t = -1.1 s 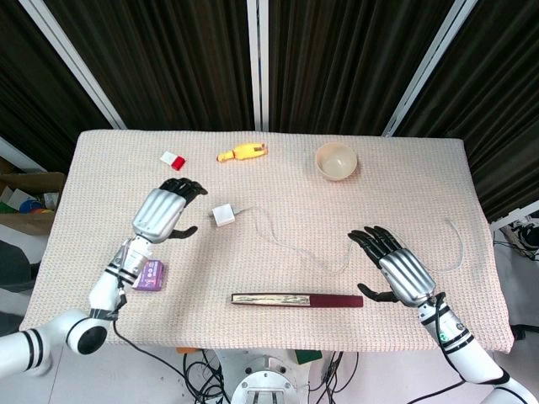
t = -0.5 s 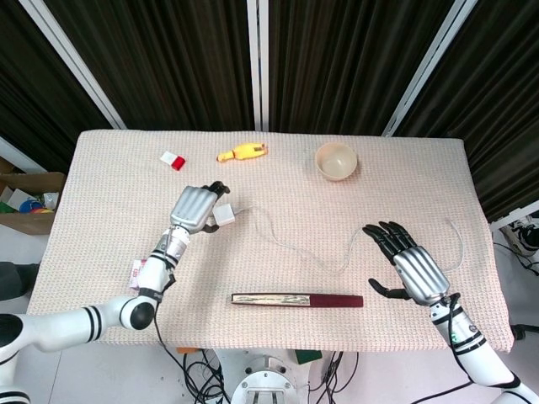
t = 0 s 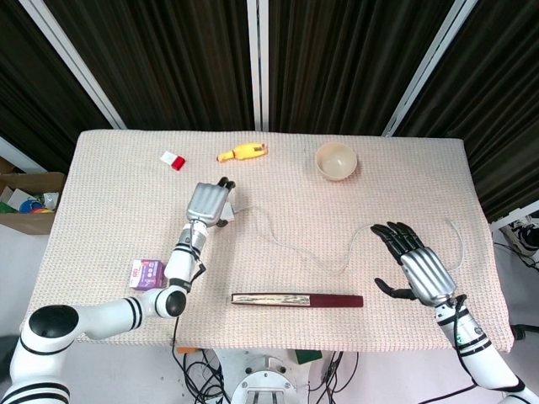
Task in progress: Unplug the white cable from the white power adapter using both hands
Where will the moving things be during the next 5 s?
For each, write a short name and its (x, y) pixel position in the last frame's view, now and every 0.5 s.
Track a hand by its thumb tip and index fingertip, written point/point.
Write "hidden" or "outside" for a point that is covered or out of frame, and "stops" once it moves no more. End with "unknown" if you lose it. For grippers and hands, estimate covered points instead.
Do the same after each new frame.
white power adapter: (223, 214) (218, 208) (218, 208) (219, 208) (228, 211) (247, 220) (259, 222) (265, 222) (267, 222) (264, 221) (256, 218)
white cable: (349, 254) (349, 254) (349, 254) (349, 254) (350, 253) (352, 250) (354, 245) stops
left robot hand: (227, 222)/(234, 185) (211, 220)/(216, 185) (216, 219)/(219, 192) (216, 218)/(218, 195) (226, 222)/(226, 200) (244, 232)/(246, 208) (256, 235)/(258, 210) (263, 234)/(265, 210) (265, 234)/(266, 210) (262, 233)/(263, 209) (254, 230)/(255, 206)
right robot hand: (376, 279)/(371, 228) (377, 279)/(374, 228) (381, 279)/(378, 227) (381, 278)/(379, 226) (375, 268)/(373, 220) (340, 239)/(336, 206) (300, 232)/(300, 210) (285, 230)/(286, 214) (281, 229)/(282, 218) (282, 228)/(283, 219) (288, 227)/(290, 219)

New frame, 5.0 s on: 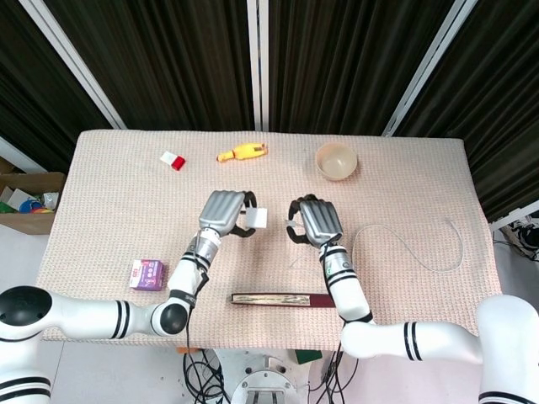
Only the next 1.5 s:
white power adapter: (256, 218) (227, 214) (217, 209) (215, 209)
left robot hand: (254, 230)/(255, 206) (225, 226)/(227, 203) (193, 212)/(197, 180) (131, 224)/(130, 187)
right robot hand: (288, 227)/(290, 219) (299, 223)/(301, 215) (305, 218)/(307, 188) (370, 228)/(373, 180)

